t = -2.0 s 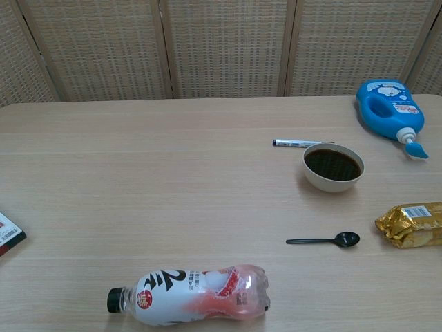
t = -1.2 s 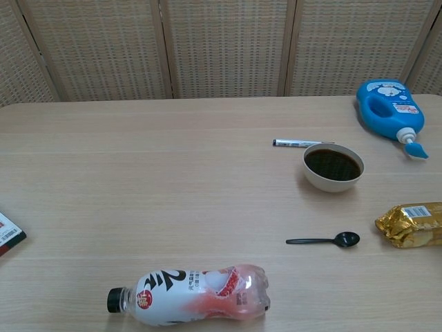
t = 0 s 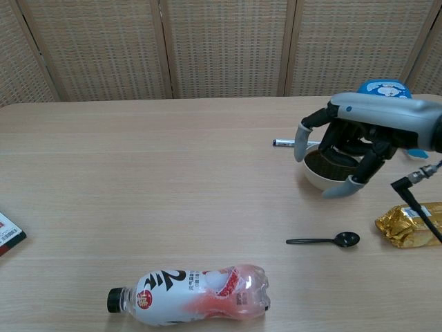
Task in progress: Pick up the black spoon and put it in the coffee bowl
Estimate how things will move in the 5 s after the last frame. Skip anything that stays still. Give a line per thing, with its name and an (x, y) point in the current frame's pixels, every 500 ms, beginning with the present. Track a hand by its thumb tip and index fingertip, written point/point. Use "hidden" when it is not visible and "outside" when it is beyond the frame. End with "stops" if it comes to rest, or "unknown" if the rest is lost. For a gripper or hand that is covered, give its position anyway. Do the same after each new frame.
five-fingered robot hand: (325, 195)/(299, 159) (298, 218)/(282, 194) (299, 221)/(289, 206) (303, 232)/(294, 219) (303, 238)/(296, 226) (300, 243)/(292, 231) (300, 243)/(291, 231) (303, 243)/(295, 232) (307, 246)/(300, 237) (311, 253)/(303, 245) (311, 257)/(303, 249)

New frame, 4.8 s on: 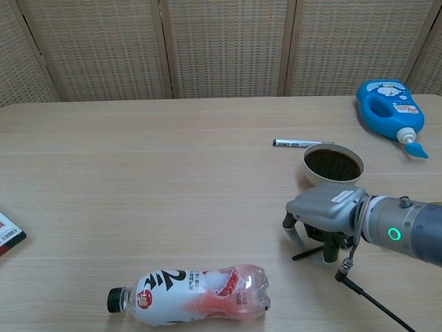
black plastic spoon: (326, 248) (326, 247) (324, 246) (321, 244) (315, 240) (316, 226) (316, 204) (316, 177) (320, 156) (326, 159) (324, 163)
five-fingered robot hand: (312, 257)/(304, 250) (310, 257)/(302, 248) (309, 257)/(302, 250) (308, 256)/(302, 252) (307, 254)/(302, 251) (305, 238)/(300, 237) (300, 214)/(295, 213) (296, 181)/(290, 179) (303, 155)/(298, 153) (311, 157)/(306, 155) (310, 160)/(305, 158)

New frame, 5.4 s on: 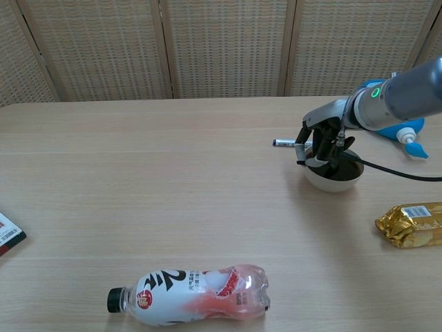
black plastic spoon: (321, 165) (318, 168) (321, 165) (317, 165) (325, 163) (324, 164) (324, 164) (323, 164) (324, 165) (325, 165) (327, 173)
five-fingered robot hand: (307, 162)/(302, 160) (304, 166)/(299, 164) (308, 163)/(303, 160) (303, 162)/(298, 160) (312, 159)/(307, 158) (310, 160)/(306, 158) (310, 161)/(306, 159) (309, 162)/(305, 159) (310, 162)/(305, 160) (313, 162)/(305, 155) (318, 161)/(304, 145)

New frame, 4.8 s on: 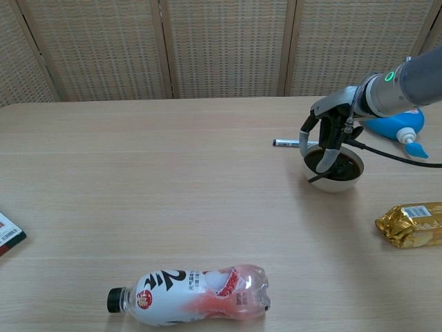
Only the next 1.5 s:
five-fingered robot hand: (318, 170)/(304, 154) (317, 148)/(303, 130) (355, 111)/(343, 84) (426, 98)/(414, 48)

